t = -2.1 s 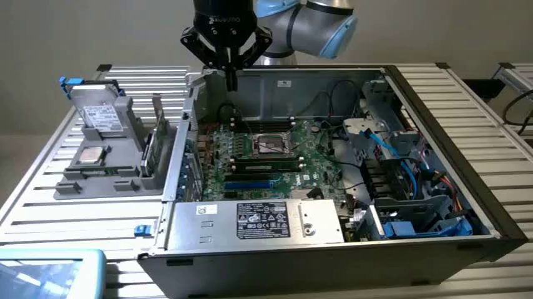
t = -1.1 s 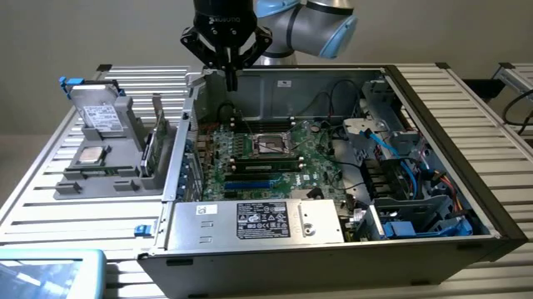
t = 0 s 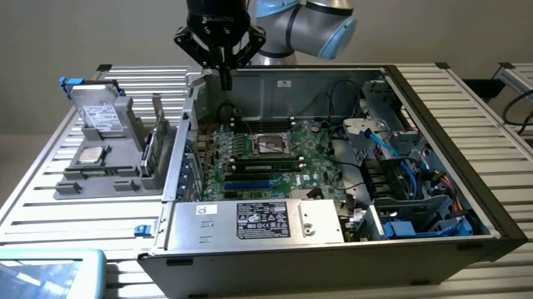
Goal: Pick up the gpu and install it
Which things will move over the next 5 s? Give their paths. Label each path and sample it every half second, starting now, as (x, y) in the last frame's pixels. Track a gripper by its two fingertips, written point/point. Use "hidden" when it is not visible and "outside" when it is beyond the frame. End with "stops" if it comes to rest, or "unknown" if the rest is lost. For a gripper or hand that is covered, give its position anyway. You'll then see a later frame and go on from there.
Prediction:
gripper: (224, 86)/(223, 86) (214, 86)/(213, 86) (204, 85)/(203, 85) (190, 85)/(189, 85) (177, 86)/(176, 86) (164, 88)/(163, 88) (154, 92)/(153, 92) (147, 97)/(146, 97) (144, 101)/(143, 101) stops

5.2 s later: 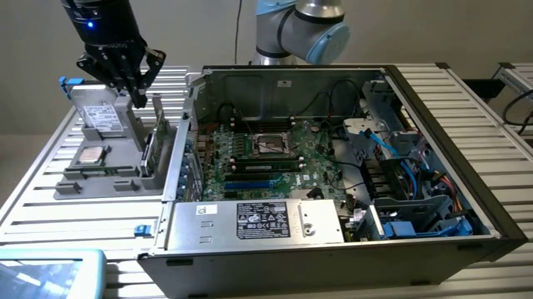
gripper: (142, 104)/(141, 104) (142, 104)/(141, 104) (146, 104)/(136, 104) (149, 104)/(132, 104) (145, 108)/(129, 108) (145, 112)/(128, 112) (147, 115)/(130, 115) (150, 118)/(130, 119) (151, 120)/(131, 120) (151, 123)/(131, 124) (152, 127)/(133, 127)

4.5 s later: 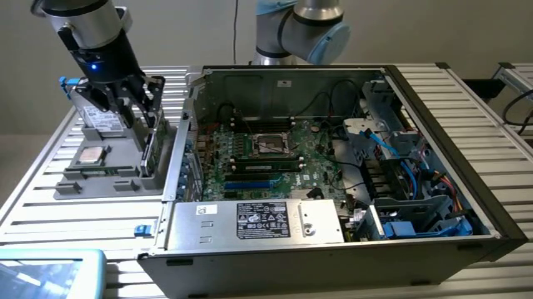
gripper: (151, 123)/(131, 124) (152, 127)/(133, 127) (152, 130)/(133, 130) (153, 131)/(134, 132) (154, 135)/(136, 135) (156, 138)/(137, 138) (157, 141)/(139, 141) (159, 144)/(141, 143) stops

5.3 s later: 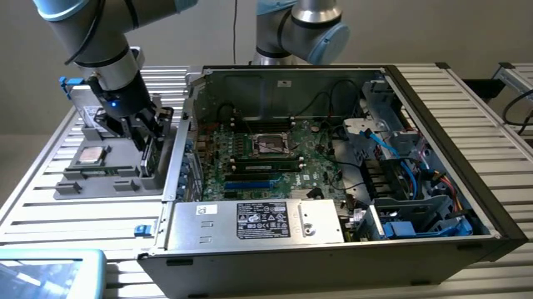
graphics card: (154, 145) (154, 145) (154, 145) (154, 145) (154, 145) (154, 145) (153, 145) (152, 145) (150, 144) (147, 137) (144, 131)
gripper: (159, 146)/(142, 146) (160, 146)/(142, 147) (160, 147)/(142, 147) (160, 147)/(142, 147) (160, 147)/(143, 147) (160, 148)/(143, 148) (156, 148)/(147, 148) (156, 148)/(147, 148) (154, 146)/(145, 146) (151, 139)/(142, 139) (148, 131)/(138, 131)

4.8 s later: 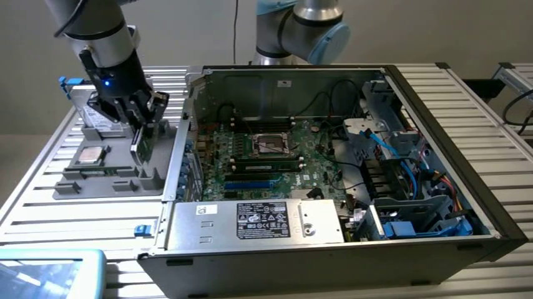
graphics card: (145, 134) (142, 126) (139, 118) (138, 110) (140, 102) (145, 93) (153, 87) (163, 82) (172, 76) (188, 76) (203, 77)
gripper: (149, 134)/(140, 134) (146, 125)/(136, 125) (142, 117)/(132, 117) (140, 108)/(129, 108) (143, 99)/(133, 99) (148, 90)/(137, 90) (155, 80)/(143, 80) (163, 70)/(151, 69) (177, 68)/(165, 68) (192, 69)/(180, 69) (207, 69)/(195, 69)

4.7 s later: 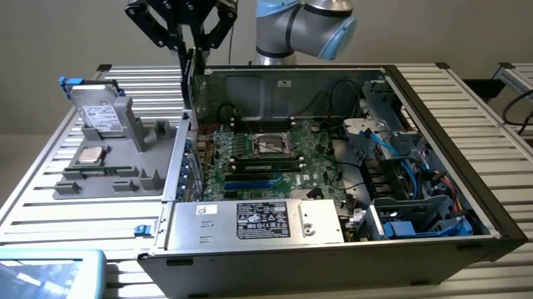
graphics card: (194, 76) (209, 77) (225, 77) (241, 77) (257, 77) (272, 77) (285, 77) (290, 76) (291, 76) (292, 77) (295, 77)
gripper: (198, 69)/(186, 69) (214, 69)/(201, 69) (229, 69)/(217, 69) (244, 70)/(232, 69) (259, 70)/(247, 69) (274, 70)/(262, 69) (289, 69)/(277, 69) (293, 69)/(281, 69) (293, 69)/(281, 69) (297, 69)/(285, 69) (298, 69)/(286, 69)

